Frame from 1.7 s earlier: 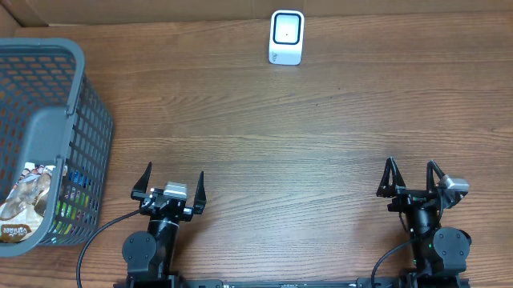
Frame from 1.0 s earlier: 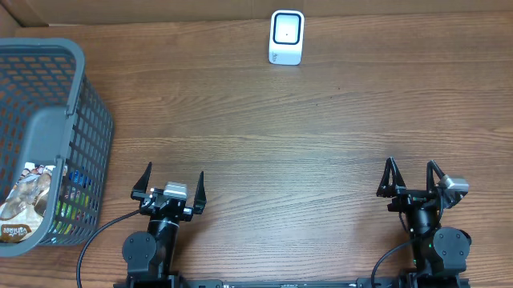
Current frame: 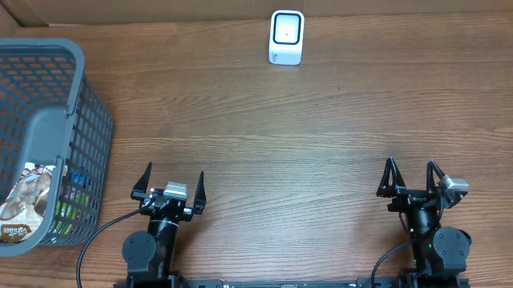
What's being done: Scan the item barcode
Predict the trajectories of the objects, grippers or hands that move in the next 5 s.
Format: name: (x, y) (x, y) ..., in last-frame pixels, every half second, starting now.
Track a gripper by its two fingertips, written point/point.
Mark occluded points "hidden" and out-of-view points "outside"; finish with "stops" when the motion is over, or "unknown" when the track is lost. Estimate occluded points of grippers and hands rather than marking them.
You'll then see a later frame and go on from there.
robot's left gripper: (154, 164)/(197, 172) (154, 164)/(197, 172) (154, 164)/(197, 172) (154, 164)/(197, 172) (154, 164)/(197, 172) (154, 164)/(197, 172) (154, 164)/(197, 172) (154, 164)/(197, 172) (154, 167)/(197, 173) (133, 149)/(184, 157) (120, 111)/(175, 120)
robot's right gripper: (390, 159)/(429, 162) (390, 159)/(429, 162) (390, 159)/(429, 162) (390, 159)/(428, 162) (390, 159)/(428, 162) (390, 159)/(428, 162) (390, 159)/(428, 162) (390, 159)/(429, 162) (385, 161)/(423, 163) (395, 158)/(442, 149) (391, 126)/(439, 118)

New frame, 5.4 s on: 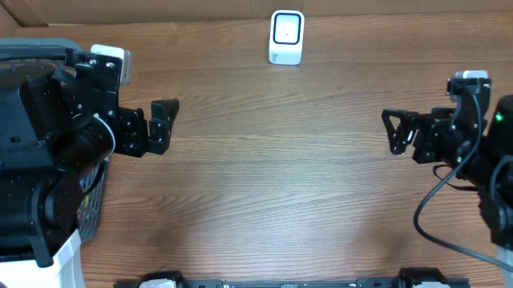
green candy bag: (66, 203) (66, 203) (66, 203) (66, 203) (66, 203) (67, 202) (69, 200) (36, 137) (46, 110) (121, 134) (195, 159)
beige and brown snack pouch: hidden hidden (29, 202) (29, 202) (29, 202) (29, 202) (29, 202) (32, 187) (34, 176) (34, 174) (34, 171)
robot's left gripper: (117, 94)/(173, 104) (119, 93)/(175, 101) outside/(50, 101) outside (4, 202)/(30, 158) (50, 214)/(72, 176) (71, 207)/(71, 206) (20, 161)/(20, 161) (94, 80)/(94, 80) (207, 119)/(207, 119) (223, 156)/(228, 156)
robot's right gripper: (384, 114)/(429, 111) (377, 115)/(420, 112) (377, 116)/(420, 113) (377, 118)/(419, 115) (376, 120)/(419, 117) (374, 120)/(415, 119) (372, 119)/(413, 118) stops

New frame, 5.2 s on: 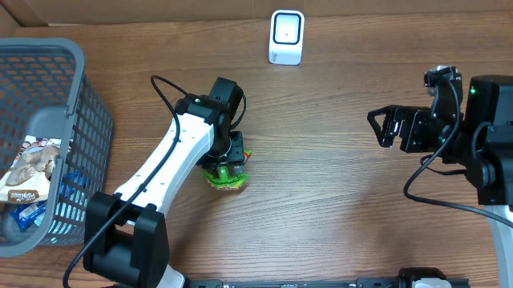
beige and brown snack pouch: (34, 170) (34, 170) (34, 170) (34, 170) (34, 170) (34, 170) (39, 157) (39, 128) (37, 97) (57, 82) (163, 130)
robot's left gripper: (214, 164)/(239, 161) (173, 109)/(219, 98) (11, 141)/(50, 97) outside (10, 199)/(29, 159) (14, 193)/(32, 155) (42, 187)/(55, 163) (62, 172)/(62, 172) outside (86, 99)/(86, 99) (219, 140)/(219, 140)

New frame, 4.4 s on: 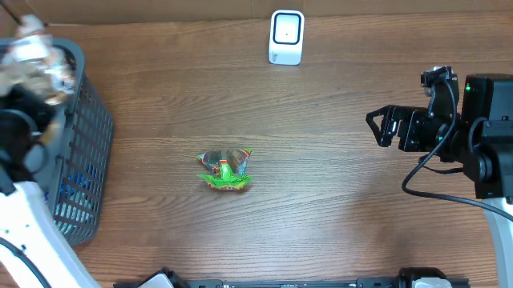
green candy bag: (225, 169) (225, 171) (224, 173) (220, 175) (216, 177) stops
beige and brown snack pouch: (36, 72) (142, 120) (248, 169) (244, 171) (241, 172) stops
robot's left gripper: (48, 102)/(48, 102) (202, 126)/(202, 126) (236, 178)/(236, 178) (222, 187)/(240, 186) (177, 121)/(216, 112) (37, 161)/(69, 121) (20, 190)/(41, 148) (34, 201)/(45, 161) (33, 184)/(40, 146) (31, 178)/(45, 138) (5, 187)/(17, 143)

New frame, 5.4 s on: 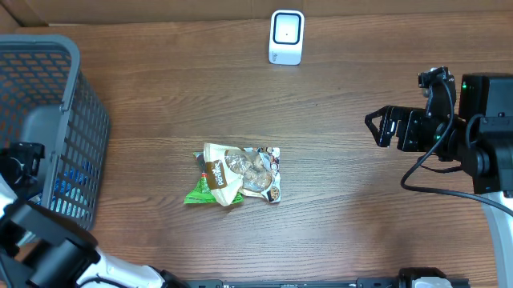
beige and brown snack pouch: (240, 173) (240, 173) (240, 173) (240, 173) (240, 173) (240, 173) (250, 174) (265, 177) stops
blue cookie pack: (53, 190) (54, 190) (59, 183) (84, 152) (109, 122) (168, 144) (185, 187) (171, 213) stops
robot's left gripper: (35, 202)/(43, 162) (47, 204)/(52, 167) (54, 178)/(55, 174) (33, 124)/(33, 123) (63, 82)/(65, 80) (176, 138)/(179, 137) (185, 173)/(210, 167) (136, 113)/(171, 102) outside/(9, 141) (20, 211)/(22, 166) (53, 229)/(49, 191)

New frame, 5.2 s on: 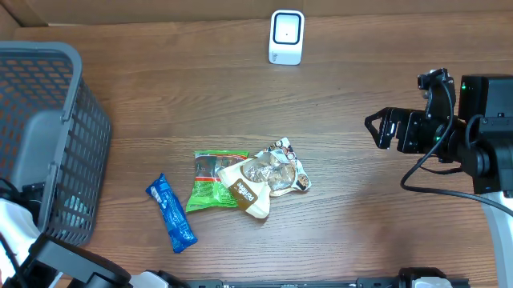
beige and brown snack pouch: (265, 177) (265, 177) (265, 177) (265, 177) (265, 177) (266, 177) (272, 176) (276, 176) stops
light teal packet: (61, 213) (60, 214) (51, 202) (37, 149) (125, 141) (200, 138) (224, 154) (243, 167) stops
robot's left gripper: (58, 234)/(54, 197) (67, 239)/(63, 207) (63, 212)/(63, 211) outside (90, 92)/(91, 92) (208, 144)/(209, 144) (236, 165)/(243, 165) (233, 163)/(244, 162) (210, 104)/(214, 103) (206, 105)/(213, 103) (209, 112)/(215, 110)
robot's right gripper: (367, 122)/(406, 124) (367, 122)/(406, 124) (367, 122)/(406, 124) (367, 123)/(406, 125) (367, 119)/(406, 121) (367, 119)/(406, 121) (367, 120)/(406, 122) (364, 120)/(400, 122) (316, 113)/(337, 115) (260, 152)/(280, 154) (244, 164)/(265, 166)

